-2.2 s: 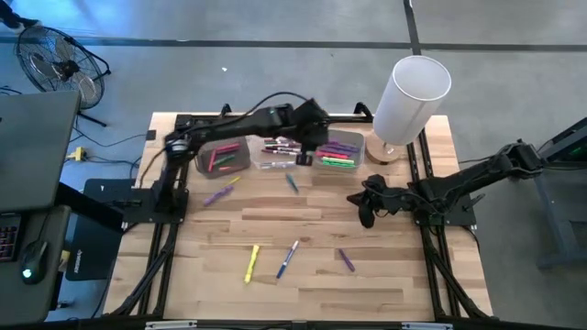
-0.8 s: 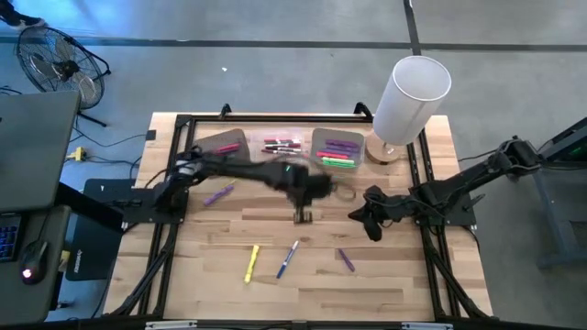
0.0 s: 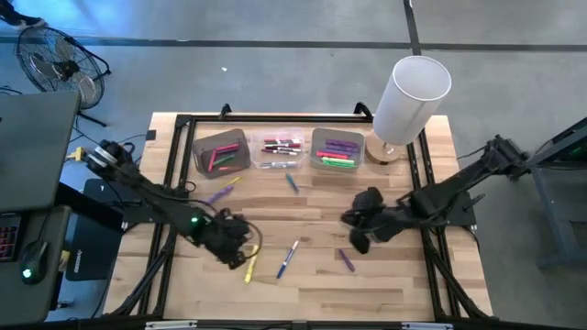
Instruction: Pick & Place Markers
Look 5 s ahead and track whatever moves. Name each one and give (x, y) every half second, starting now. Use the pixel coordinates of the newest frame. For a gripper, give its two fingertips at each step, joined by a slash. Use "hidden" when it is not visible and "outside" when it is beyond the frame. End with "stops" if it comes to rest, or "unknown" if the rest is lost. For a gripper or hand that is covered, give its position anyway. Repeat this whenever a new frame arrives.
robot's left gripper: (248, 240)/(248, 240) (237, 243)/(237, 243) (234, 247)/(234, 247) (234, 248)/(234, 248) (233, 248)/(233, 248) (234, 248)/(234, 248) (235, 250)/(235, 250) (235, 251)/(235, 251) (217, 244)/(217, 244) (213, 234)/(213, 234) (216, 228)/(216, 228)
robot's right gripper: (341, 220)/(341, 220) (347, 254)/(347, 254) (348, 264)/(348, 264) (348, 265)/(352, 261) (348, 263)/(351, 261) (346, 266)/(352, 261) (350, 263)/(355, 258) (352, 260)/(353, 259) (317, 230)/(318, 229) (253, 161)/(254, 159) (238, 147)/(240, 144)

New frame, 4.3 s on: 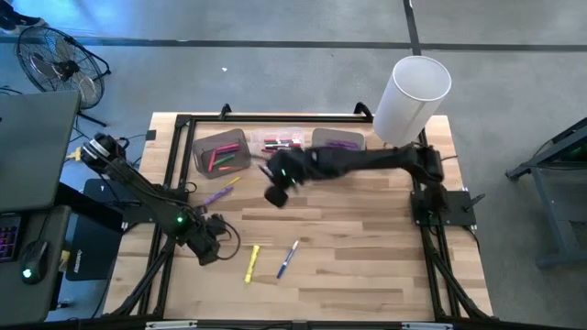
purple highlighter: (218, 195) (218, 195) (218, 195) (218, 195) (218, 195) (218, 195) hidden (235, 203) (276, 199) (322, 167) (338, 147)
robot's left gripper: (215, 238)/(215, 238) (216, 227)/(216, 227) (216, 228)/(216, 228) (214, 221)/(215, 222) (208, 209)/(215, 217) (207, 195)/(216, 201) (217, 197)/(225, 204) (232, 213)/(234, 214) (271, 199)/(274, 201) (325, 167)/(327, 169) (331, 143)/(334, 146)
robot's right gripper: (273, 183)/(274, 181) (237, 151)/(238, 150) (238, 150)/(240, 147) (256, 152)/(257, 150) (292, 219)/(292, 219) (309, 255)/(309, 255) (318, 262)/(318, 262) (361, 253)/(361, 253) (374, 229)/(374, 229) (361, 216)/(361, 216) (358, 200)/(358, 200)

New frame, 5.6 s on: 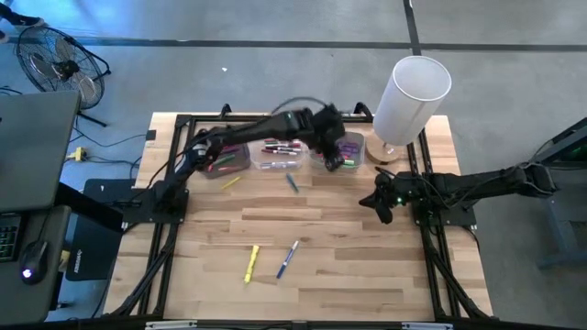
blue and white marker: (288, 259) (288, 259) (288, 259) (288, 259) (288, 259) (288, 259) (288, 225) (287, 183) (288, 167) stops
robot's left gripper: (338, 152)/(340, 155) (335, 221)/(335, 221) (299, 236)/(299, 236) (259, 226)/(259, 226) (250, 230)/(250, 230) (248, 233)/(248, 233) (246, 232)/(246, 232) (249, 233)/(249, 233) stops
robot's right gripper: (359, 203)/(359, 203) (362, 220)/(362, 220) (357, 214)/(357, 214) (317, 206)/(317, 206) (296, 239)/(295, 236) (297, 252)/(293, 245) (297, 248)/(296, 247) (298, 189)/(298, 189) (289, 155)/(289, 155) (291, 168)/(291, 167) (298, 176)/(298, 176)

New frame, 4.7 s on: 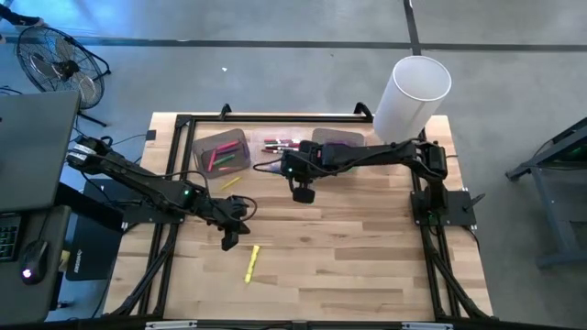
robot's left gripper: (249, 233)/(249, 233) (251, 229)/(251, 231) (252, 222)/(253, 224) (251, 219)/(252, 221) stops
robot's right gripper: (296, 174)/(296, 174) (298, 177)/(298, 177) (296, 178)/(298, 175) (300, 169)/(300, 169) (298, 174)/(298, 174) (300, 175)/(300, 175) (298, 178)/(298, 178) (301, 183)/(301, 183) (299, 168)/(299, 168) (305, 165)/(305, 165) (305, 173)/(305, 173)

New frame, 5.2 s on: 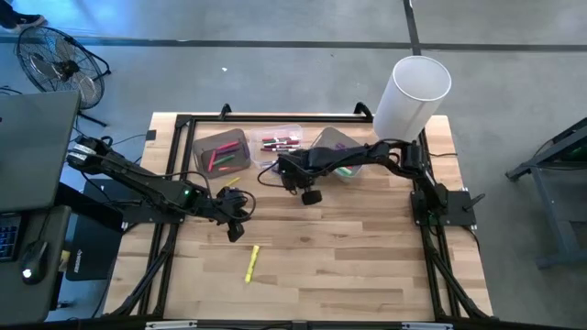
robot's left gripper: (250, 216)/(251, 219) (249, 220)/(250, 222) (248, 223)/(249, 225) (248, 223)/(249, 226) (248, 223)/(249, 226) (247, 222)/(248, 224) (247, 220)/(248, 223) (248, 222)/(250, 229) (242, 195)/(250, 201) (221, 194)/(232, 193) (218, 187)/(229, 185)
robot's right gripper: (300, 181)/(300, 181) (285, 183)/(285, 182) (281, 206)/(283, 199) (288, 205)/(289, 203) (283, 203)/(284, 202) (281, 150)/(281, 149) (287, 139)/(288, 136) (302, 167)/(303, 163) (318, 211)/(318, 210) (332, 213)/(332, 213) (337, 213)/(337, 213)

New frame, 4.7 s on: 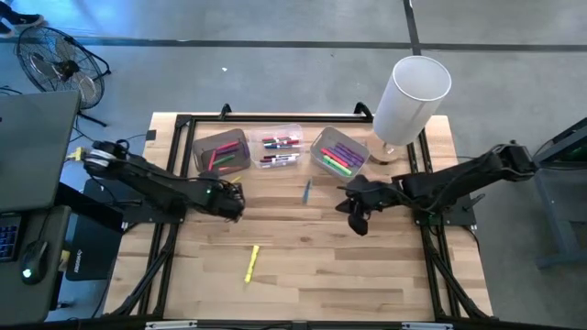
yellow crayon: (230, 183) (232, 183) (233, 183) (236, 182) (239, 182) hidden hidden hidden hidden (224, 159) (224, 159)
robot's left gripper: (217, 191)/(227, 189) (221, 185)/(231, 183) (226, 186)/(236, 184) (240, 190)/(250, 190) (238, 191)/(245, 192) (252, 201)/(253, 201) (252, 193)/(253, 193) (218, 159)/(219, 160) (217, 160)/(227, 164) (251, 202)/(260, 206) (251, 245)/(261, 250)
robot's right gripper: (335, 210)/(335, 210) (338, 215)/(338, 215) (339, 217)/(339, 217) (339, 216)/(339, 216) (340, 217)/(340, 217) (340, 217)/(340, 217) (340, 217)/(340, 217) (340, 218)/(340, 218) (343, 226)/(343, 226) (344, 224)/(344, 224) (341, 219)/(341, 219)

